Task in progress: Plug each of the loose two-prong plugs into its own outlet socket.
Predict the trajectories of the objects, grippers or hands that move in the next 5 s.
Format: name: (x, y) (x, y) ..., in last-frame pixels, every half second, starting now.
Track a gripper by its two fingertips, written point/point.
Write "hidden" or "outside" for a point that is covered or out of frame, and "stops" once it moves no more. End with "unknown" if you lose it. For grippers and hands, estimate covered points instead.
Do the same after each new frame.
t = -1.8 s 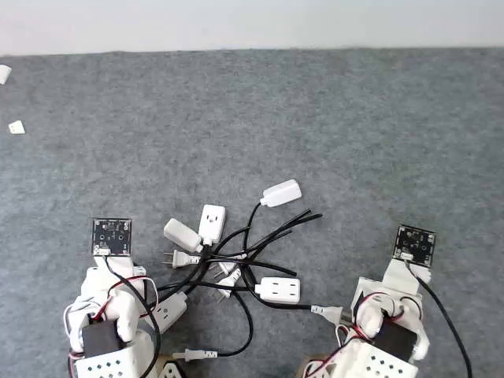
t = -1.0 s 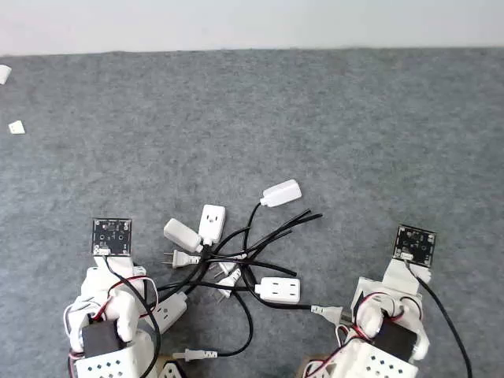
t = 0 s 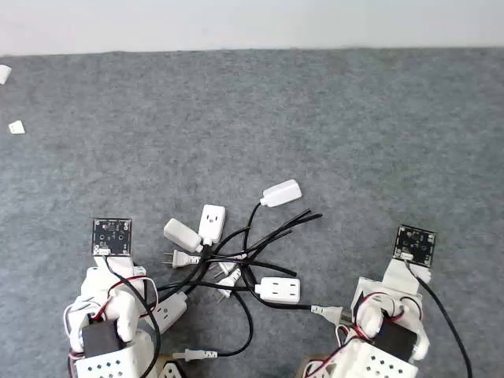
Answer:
white outlet socket with black cord: (197, 243) (197, 243) (197, 243) (197, 243) (197, 243) (197, 243) (197, 243) (197, 243) (197, 234) (196, 224) (196, 216)
white outlet socket with black cord: (207, 239) (207, 239) (207, 239) (207, 239) (208, 240) (209, 243) (212, 247) (214, 251) (215, 242) (216, 233) (217, 226)
white outlet socket with black cord: (258, 288) (258, 288) (258, 288) (258, 288) (261, 289) (266, 289) (271, 290) (276, 291) (275, 288) (275, 285) (275, 283)
white outlet socket with black cord: (181, 295) (181, 295) (181, 295) (181, 295) (181, 295) (181, 295) (181, 295) (181, 295) (179, 288) (177, 281) (176, 275)
white two-prong plug with black cord: (214, 254) (214, 254) (214, 254) (214, 254) (214, 254) (214, 254) (214, 254) (214, 254) (212, 245) (209, 237) (207, 230)
white two-prong plug with black cord: (257, 246) (257, 246) (257, 246) (257, 246) (257, 246) (257, 246) (257, 246) (257, 246) (255, 242) (254, 238) (253, 235)
white two-prong plug with black cord: (224, 340) (224, 340) (224, 340) (224, 340) (224, 340) (224, 340) (224, 340) (224, 340) (227, 342) (230, 344) (232, 346)
left gripper: (132, 276)/(140, 276) (125, 264)/(133, 263) (117, 255)/(125, 254) (124, 254)/(134, 255) (162, 267)/(175, 272) (185, 276)/(202, 283) (191, 277)/(209, 284) (197, 277)/(217, 285) (196, 249)/(217, 254) (195, 220)/(217, 222) (191, 197)/(214, 197)

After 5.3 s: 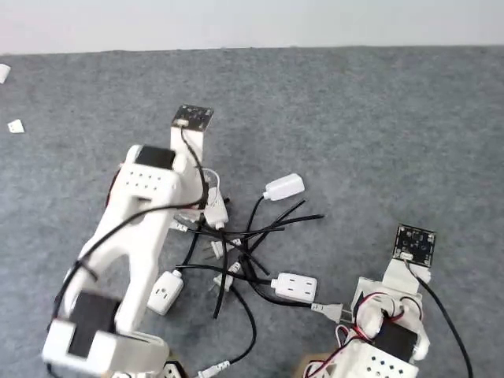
white outlet socket with black cord: (196, 216) (196, 216) (196, 216) (196, 216) (196, 216) (196, 216) (196, 216) (199, 205) (205, 179) (208, 164) (208, 164)
white outlet socket with black cord: (217, 226) (217, 226) (217, 226) (217, 226) (217, 226) (217, 226) (217, 226) (218, 210) (222, 171) (232, 151) (232, 151)
white outlet socket with black cord: (275, 283) (275, 283) (274, 283) (275, 283) (276, 283) (276, 283) (276, 283) (277, 281) (279, 275) stops
white outlet socket with black cord: (176, 275) (176, 275) (176, 273) (175, 274) (175, 275) (175, 274) (175, 273) (181, 258) (195, 221) (203, 198) (203, 198)
white two-prong plug with black cord: (207, 230) (207, 230) (207, 230) (207, 230) (207, 230) (207, 230) (207, 230) (207, 219) (206, 190) (206, 173) (206, 173)
left gripper: (183, 197)/(206, 198) (172, 233)/(197, 235) (169, 258)/(187, 271) (166, 264)/(185, 277) (163, 269)/(182, 283) (162, 274)/(181, 288) (162, 277)/(181, 291) (168, 262)/(188, 274) (182, 220)/(208, 227) (186, 200)/(217, 203) (151, 226)/(182, 220)

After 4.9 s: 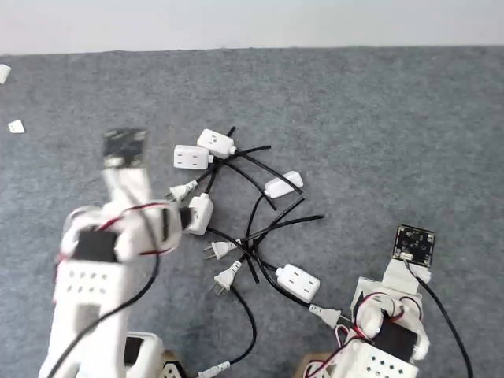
white outlet socket with black cord: (281, 272) (281, 272) (268, 275) (233, 290) (225, 296) (225, 296) (225, 296) (225, 296) (225, 296) (222, 296) (217, 296)
white two-prong plug with black cord: (248, 250) (248, 250) (245, 252) (232, 259) (228, 257) stops
white two-prong plug with black cord: (298, 298) (298, 298) (296, 301) (288, 315) (287, 324) stops
white two-prong plug with black cord: (232, 346) (232, 346) (231, 348) (225, 356) (215, 360) stops
left gripper: (160, 219)/(192, 215) (115, 255)/(143, 243) (95, 264)/(121, 248) (90, 263)/(115, 245) (90, 264)/(115, 246) (86, 262)/(110, 242) (83, 260)/(106, 239) (79, 258)/(102, 236) (82, 257)/(106, 236) stops
right gripper: (376, 288)/(384, 291) (373, 287)/(381, 290) (300, 290)/(308, 286) (243, 321)/(248, 313) (223, 351)/(226, 341) (214, 354)/(219, 342) (210, 355)/(213, 340) (209, 354)/(208, 338) (215, 340)/(227, 320) (216, 327)/(238, 306) (213, 322)/(237, 300)

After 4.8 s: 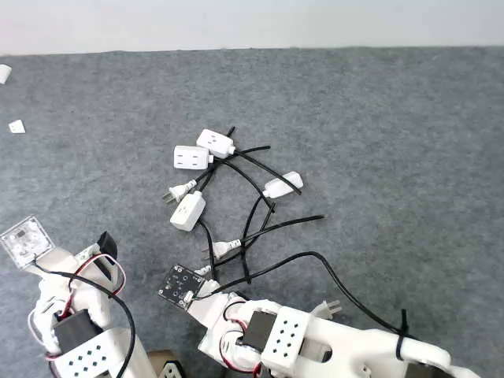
white outlet socket with black cord: (219, 296) (214, 296) (212, 285) (231, 255) (256, 234) (255, 234) (254, 233) (253, 234) (252, 235) stops
white outlet socket with black cord: (197, 196) (197, 196) (196, 195) (193, 191) (190, 187) stops
white two-prong plug with black cord: (215, 360) (215, 360) (215, 360) (215, 360) (215, 360) (215, 360) (215, 360) (216, 357) (220, 350) (224, 344) (278, 275)
left gripper: (83, 255)/(107, 234) (82, 254)/(106, 232) (83, 254)/(106, 232) (83, 255)/(107, 234) (85, 255)/(108, 234) (87, 253)/(112, 233) (90, 252)/(115, 232) (91, 251)/(117, 231) (91, 251)/(117, 231) (91, 251)/(117, 231) (95, 250)/(122, 231)
right gripper: (215, 324)/(240, 301) (210, 319)/(233, 300) (206, 308)/(227, 292) (221, 283)/(243, 269) (243, 274)/(267, 259) (235, 302)/(257, 281) (227, 330)/(246, 303) (223, 342)/(240, 315) (226, 330)/(239, 311) (228, 318)/(237, 306) (286, 260)/(294, 255)

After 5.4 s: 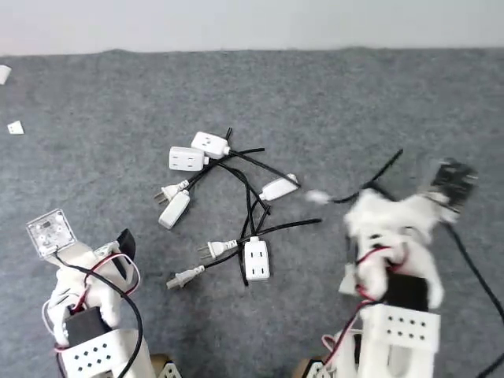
white outlet socket with black cord: (251, 238) (251, 238) (251, 238) (251, 238) (252, 238) (252, 238) (252, 252) (249, 259) (240, 246) (240, 245) (226, 249)
white two-prong plug with black cord: (217, 258) (217, 258) (217, 258) (217, 258) (218, 259) (221, 260) (234, 278) (233, 284) (229, 287) stops
white two-prong plug with black cord: (358, 246) (371, 248) (385, 251) (390, 252) stops
white two-prong plug with black cord: (349, 187) (363, 202) (377, 216) (383, 221) stops
left gripper: (101, 247)/(128, 232) (125, 249)/(155, 237) (149, 251)/(181, 243) (174, 233)/(207, 230) (205, 236)/(237, 235) (238, 251)/(268, 250) (247, 258)/(276, 262) (243, 263)/(271, 268) (229, 256)/(257, 257) (228, 258)/(254, 260) (214, 263)/(239, 267)
right gripper: (361, 189)/(369, 188) (380, 200)/(389, 203) (399, 211)/(409, 217) (388, 231)/(402, 239) (380, 238)/(395, 246) (380, 238)/(395, 246) (380, 238)/(395, 246) (380, 238)/(395, 246) (380, 238)/(395, 246) (379, 237)/(393, 245) (365, 236)/(380, 240)

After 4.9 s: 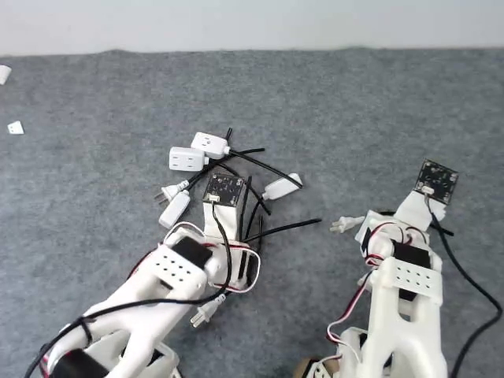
white outlet socket with black cord: (270, 204) (270, 204) (270, 204) (270, 204) (270, 204) (271, 204) (279, 205) (312, 209) (347, 213) stops
white outlet socket with black cord: (238, 250) (177, 249) (127, 248) (125, 246) (122, 245) (121, 244) (121, 244) (121, 244) (121, 242) (121, 240) (119, 239)
white two-prong plug with black cord: (250, 238) (250, 238) (250, 238) (250, 238) (250, 238) (250, 238) (252, 243) (283, 226) (330, 185) (340, 177) (340, 178)
white two-prong plug with black cord: (229, 287) (229, 287) (229, 287) (228, 286) (228, 285) (229, 285) (234, 285) (238, 283) stops
white two-prong plug with black cord: (383, 221) (383, 221) (383, 221) (383, 221) (383, 221) (383, 221) (383, 221) (387, 223) (395, 224) stops
left gripper: (225, 263)/(250, 268) (168, 263)/(193, 262) (122, 264)/(147, 258) (120, 263)/(145, 257) (119, 263)/(144, 256) (118, 263)/(143, 256) stops
right gripper: (374, 235)/(389, 241) (330, 243)/(344, 235) (293, 250)/(305, 230) (281, 250)/(290, 227) (269, 249)/(275, 225) (261, 249)/(263, 224) (264, 245)/(264, 227) (298, 224)/(300, 215) (340, 196)/(348, 186) (310, 220)/(318, 202) (256, 267)/(258, 245)

